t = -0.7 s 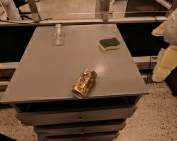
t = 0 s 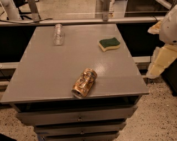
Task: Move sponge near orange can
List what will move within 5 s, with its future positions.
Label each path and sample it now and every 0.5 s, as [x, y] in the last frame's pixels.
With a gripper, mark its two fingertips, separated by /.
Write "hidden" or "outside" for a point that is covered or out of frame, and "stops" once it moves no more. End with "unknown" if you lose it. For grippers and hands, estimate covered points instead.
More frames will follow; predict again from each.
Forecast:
green and yellow sponge: [110, 44] [110, 44] [110, 44] [110, 44] [110, 44] [109, 44] [108, 45] [108, 45] [109, 46] [110, 48] [113, 53]
robot gripper: [149, 77]/[148, 31] [134, 65]/[139, 25] [121, 57]/[129, 24] [111, 52]/[121, 26] [109, 51]/[120, 28] [108, 50]/[119, 31] [107, 48]/[115, 35] [108, 46]/[112, 39] [110, 47]/[112, 42] [112, 49]/[113, 46] [117, 53]/[117, 51]

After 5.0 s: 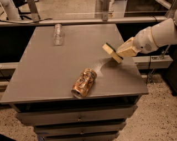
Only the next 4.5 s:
green and yellow sponge: [113, 53] [112, 60] [113, 65] [115, 69] [118, 71] [117, 73] [116, 79] [116, 84] stops
robot gripper: [117, 53]/[117, 51] [117, 59]/[117, 56] [118, 64]/[119, 61] [120, 68]/[121, 65] [123, 71]/[123, 68] [122, 73]/[122, 70] [122, 78]/[121, 69] [124, 85]/[120, 64] [129, 89]/[123, 53] [132, 93]/[124, 45]

